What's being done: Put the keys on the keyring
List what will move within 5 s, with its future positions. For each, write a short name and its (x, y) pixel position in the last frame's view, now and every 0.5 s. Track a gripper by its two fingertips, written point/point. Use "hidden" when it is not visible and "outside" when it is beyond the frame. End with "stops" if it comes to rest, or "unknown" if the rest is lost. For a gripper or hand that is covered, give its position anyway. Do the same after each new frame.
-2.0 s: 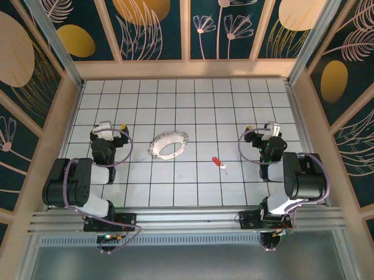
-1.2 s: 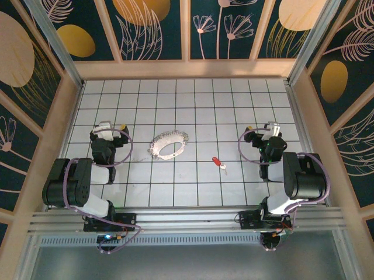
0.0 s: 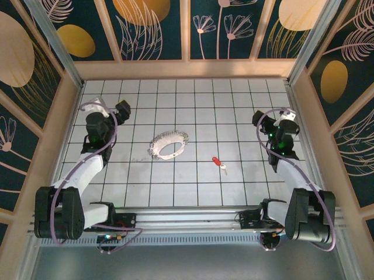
robot's left gripper: (106, 109)/(123, 102) (134, 118)/(151, 115) (160, 128)/(176, 130) (174, 137)/(183, 140) (178, 141)/(185, 143) (181, 140)/(187, 142) (182, 140)/(188, 142) stops
robot's right gripper: (260, 111)/(277, 119) (248, 118)/(262, 127) (217, 125)/(230, 129) (210, 127)/(221, 129) (204, 131)/(211, 132) (203, 133)/(209, 134) stops

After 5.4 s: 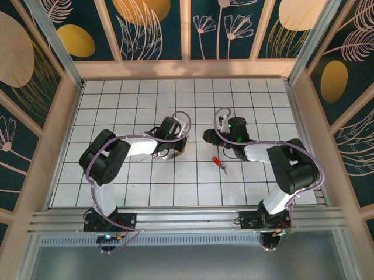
metal plate with keyrings: (169, 145) (169, 146) (175, 143) (184, 135) (193, 127) (202, 119) (203, 118) (204, 117) (204, 117) (202, 116) (200, 116)
robot's left gripper: (184, 142)/(184, 142) (184, 140)/(184, 140) (189, 132)/(189, 132) (199, 118)/(199, 118) (200, 102)/(200, 102) (202, 99)/(202, 99) stops
robot's right gripper: (203, 134)/(208, 135) (202, 127)/(212, 129) (203, 123)/(211, 125) (212, 111)/(217, 113) (217, 102)/(219, 103) (216, 93)/(217, 93) (210, 94)/(211, 93) (207, 96)/(208, 95) stops

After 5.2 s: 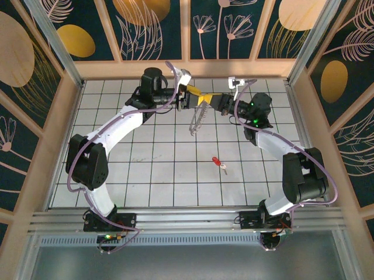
metal plate with keyrings: (199, 116) (201, 112) (203, 111) (204, 110) (203, 108) stops
robot's left gripper: (200, 93)/(203, 97) (188, 82)/(197, 90) (192, 84)/(198, 91) (198, 91)/(201, 97) (200, 89)/(202, 94) (201, 89)/(202, 93) (200, 90)/(201, 92) (200, 90)/(200, 92) (200, 90)/(201, 92) (200, 92)/(200, 92) (202, 89)/(202, 89)
robot's right gripper: (205, 96)/(205, 96) (209, 91)/(209, 91) (208, 91)/(208, 91) (209, 89)/(209, 89) (209, 86)/(209, 86) (207, 87)/(207, 87) (206, 87)/(206, 87) (205, 88)/(205, 88) (204, 88)/(204, 88) (204, 88)/(205, 87) (220, 82)/(225, 79)

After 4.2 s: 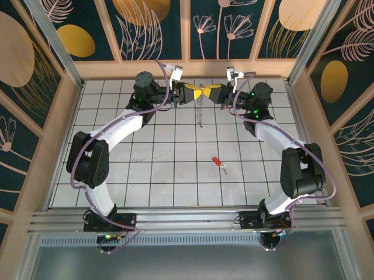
metal plate with keyrings: (200, 106) (201, 106) (203, 105) (203, 105) (203, 105) (203, 106) (205, 106) (204, 104) (206, 98) (213, 91) (206, 90)
robot's left gripper: (200, 91)/(201, 92) (201, 96)/(201, 96) (204, 82)/(204, 82) (202, 82)/(202, 82) (202, 83)/(202, 84) (202, 85)/(202, 85) (203, 85)/(203, 85) (203, 82)/(203, 85) (197, 67)/(201, 74) (198, 64)/(200, 67) (198, 63)/(199, 65)
robot's right gripper: (204, 89)/(204, 89) (214, 84)/(218, 81) (221, 83)/(224, 81) (219, 88)/(221, 86) (213, 86)/(215, 82) (208, 85)/(209, 80) (206, 85)/(206, 83) (206, 84)/(206, 84) (213, 75)/(213, 75) (220, 69)/(220, 69) (212, 69)/(212, 69)

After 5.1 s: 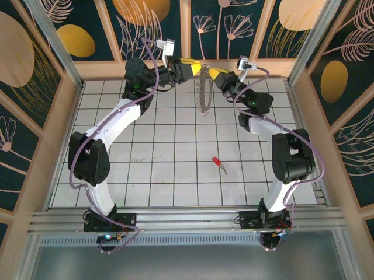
metal plate with keyrings: (204, 90) (202, 89) (200, 90) (204, 91) (197, 90) (206, 97) (205, 101) (202, 104) stops
robot's left gripper: (198, 63)/(199, 65) (199, 68)/(200, 69) (199, 69)/(200, 70) (200, 69)/(200, 71) (200, 70)/(200, 70) (201, 76)/(201, 76) (201, 80)/(201, 80) (202, 83)/(202, 84) stops
robot's right gripper: (211, 69)/(211, 69) (208, 69)/(208, 69) (206, 69)/(206, 69) (204, 70)/(204, 70) (204, 70)/(204, 70) (214, 70)/(214, 67) (214, 77)/(215, 75) (214, 85)/(215, 81) (209, 86)/(209, 82) (206, 86)/(206, 84) (206, 85)/(206, 85)

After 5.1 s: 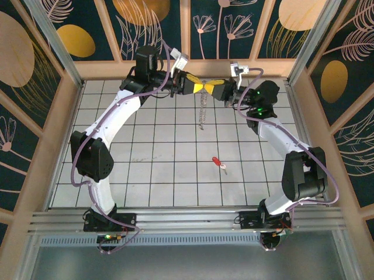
metal plate with keyrings: (203, 106) (210, 103) (210, 96) (206, 86) (206, 87) (205, 88) (202, 90) (202, 89) (202, 88) (201, 89) (200, 91)
robot's left gripper: (202, 85)/(201, 86) (197, 74)/(200, 80) (197, 64)/(198, 68) (197, 66)/(197, 69) (198, 67)/(198, 70) (198, 68)/(198, 71) (199, 69)/(199, 72) (199, 69)/(199, 71) (198, 69)/(199, 71) (198, 68)/(198, 69) (199, 73)/(199, 73)
robot's right gripper: (206, 85)/(206, 85) (212, 82)/(212, 82) (221, 70)/(221, 70) (213, 67)/(213, 67) (207, 65)/(207, 65) (206, 65)/(206, 65) (205, 66)/(205, 66) (204, 67)/(204, 67) (203, 67)/(203, 67) (202, 68)/(202, 68) (216, 67)/(216, 63)

